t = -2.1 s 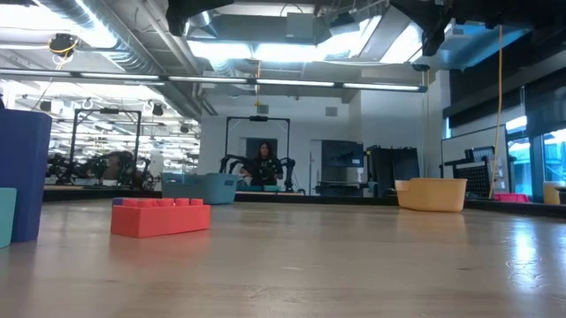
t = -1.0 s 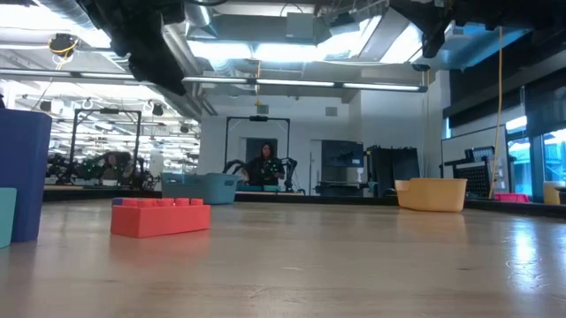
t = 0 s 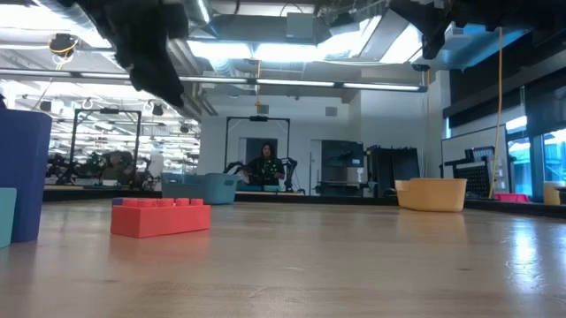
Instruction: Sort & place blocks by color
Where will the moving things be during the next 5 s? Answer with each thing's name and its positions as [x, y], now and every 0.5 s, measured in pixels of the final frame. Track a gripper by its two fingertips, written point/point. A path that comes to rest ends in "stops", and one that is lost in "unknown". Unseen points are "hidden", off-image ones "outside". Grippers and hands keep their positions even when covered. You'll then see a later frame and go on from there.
small purple block: [138, 204] [138, 204] [138, 204] [138, 204] [171, 157] [212, 80] [232, 25] [271, 29] [304, 27] [322, 11] [321, 13]
robot's left gripper: [181, 109]/[182, 98] [166, 171]/[164, 166] [151, 204]/[144, 204] [148, 209]/[138, 212] [146, 205]/[142, 207] [226, 71]/[229, 66] [238, 22]/[241, 14] [265, 31]/[268, 23] [326, 21]/[329, 11] [330, 8]/outside [330, 11]/[332, 1]
robot's right gripper: outside/[389, 6] outside/[388, 6] outside/[388, 15] outside/[388, 15] outside/[388, 15] outside/[388, 10] outside/[388, 9] outside/[372, 20] outside outside/[323, 16] outside/[323, 9]

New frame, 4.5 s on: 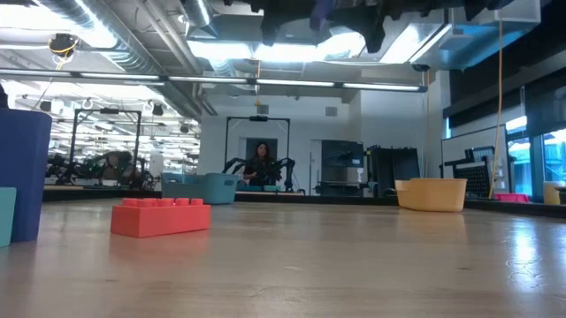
small purple block: [322, 11] [321, 13] [321, 15] [359, 26] [379, 36] [391, 61] [410, 124] [421, 171] hidden hidden hidden
robot's left gripper: [330, 8]/outside [330, 11]/[332, 1] [327, 17]/[331, 2] [265, 15]/outside [235, 6]/outside [234, 6]/outside [235, 5]/outside [235, 5]/outside [234, 6]/outside [234, 7]/outside [235, 1]/outside
robot's right gripper: outside/[323, 16] outside/[323, 9] outside/[325, 2] [372, 15]/[371, 26] [377, 15]/[376, 25] [381, 42]/[384, 51] [405, 125]/[411, 125] [412, 177]/[420, 176] [417, 184]/[426, 184] [415, 183]/[427, 184] [393, 125]/[403, 130]

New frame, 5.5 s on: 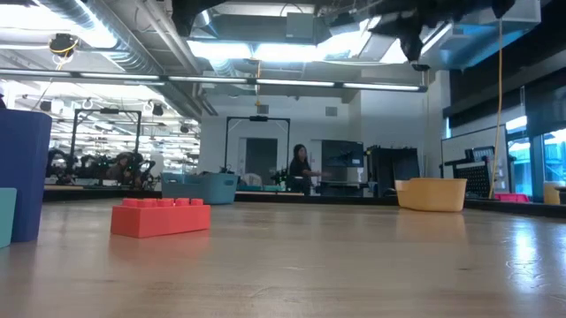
flat purple block: [14, 175] [14, 175] [14, 175] [14, 175] [14, 175] [14, 175] [14, 175] [22, 174] [138, 67] [227, 10] [262, 11]
robot's left gripper: outside outside outside [163, 6]/outside [83, 85]/[42, 53] [70, 142]/[29, 136] [60, 145]/[30, 138] [48, 144]/[35, 141] [150, 50]/[149, 47] outside [269, 19]/[270, 12]
robot's right gripper: [369, 9]/[367, 26] outside outside outside outside outside outside outside outside outside [320, 9]/[317, 19]

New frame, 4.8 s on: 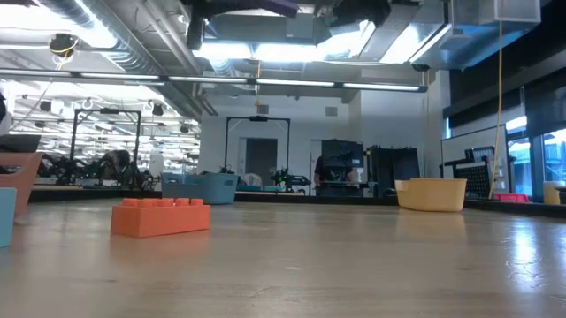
flat purple block: [260, 5] [264, 20] [266, 23] [266, 24] [291, 30] [332, 39] [373, 61] [405, 101] [432, 161] [440, 189] hidden
robot's left gripper: [261, 4]/outside [273, 25]/[275, 18] [273, 24]/[275, 18] [273, 25]/[275, 19] [262, 23]/[267, 4] outside outside outside stops
robot's right gripper: outside/[332, 14] [302, 29]/[303, 32] [293, 37]/[297, 36] [295, 37]/[297, 37] [308, 44]/[309, 43] [346, 43]/[347, 44] [388, 69]/[390, 72] [416, 108]/[423, 111] [425, 168]/[434, 168] [426, 192]/[437, 191] [423, 181]/[442, 181]

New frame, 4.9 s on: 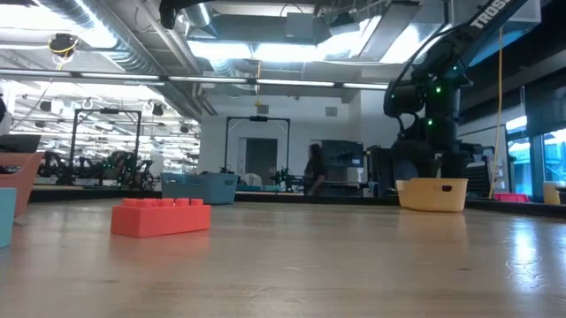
robot's right gripper: [425, 189]/[444, 188] [399, 100]/[412, 114] outside outside outside outside outside outside outside outside [404, 3]/[398, 11]

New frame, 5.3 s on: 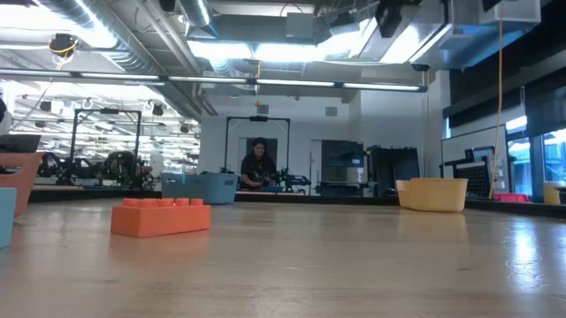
dark purple block: hidden hidden hidden hidden [428, 168] [428, 173] [429, 183] hidden hidden hidden hidden
robot's right gripper: outside outside outside [390, 92]/[393, 92] [422, 157]/[426, 156] [428, 173]/[432, 172] [426, 172]/[430, 172] [424, 184]/[431, 183] [421, 183]/[436, 182] [400, 117]/[417, 124] outside

